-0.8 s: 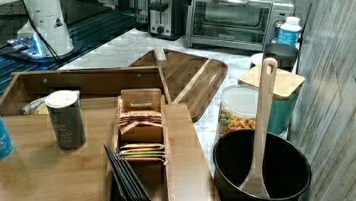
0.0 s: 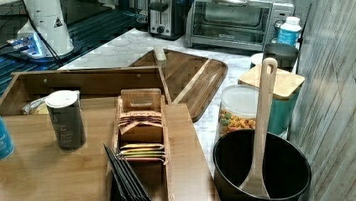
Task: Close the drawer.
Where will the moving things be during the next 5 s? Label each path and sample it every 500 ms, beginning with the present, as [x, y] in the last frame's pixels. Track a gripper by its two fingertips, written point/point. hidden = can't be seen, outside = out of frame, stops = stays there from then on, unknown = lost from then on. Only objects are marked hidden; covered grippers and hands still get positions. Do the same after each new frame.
wooden drawer: [87, 101] [87, 101] [87, 101] [87, 101] [87, 101] [87, 101] [87, 101] [86, 104] [82, 117] [79, 130] hidden
black robot gripper: outside outside [179, 33]/[177, 29] [163, 60]/[161, 55] [142, 68]/[140, 63] [119, 71]/[118, 67] [105, 74]/[103, 70] [104, 78]/[102, 74] [101, 88]/[100, 84] [99, 98]/[97, 94] [96, 117]/[93, 113]

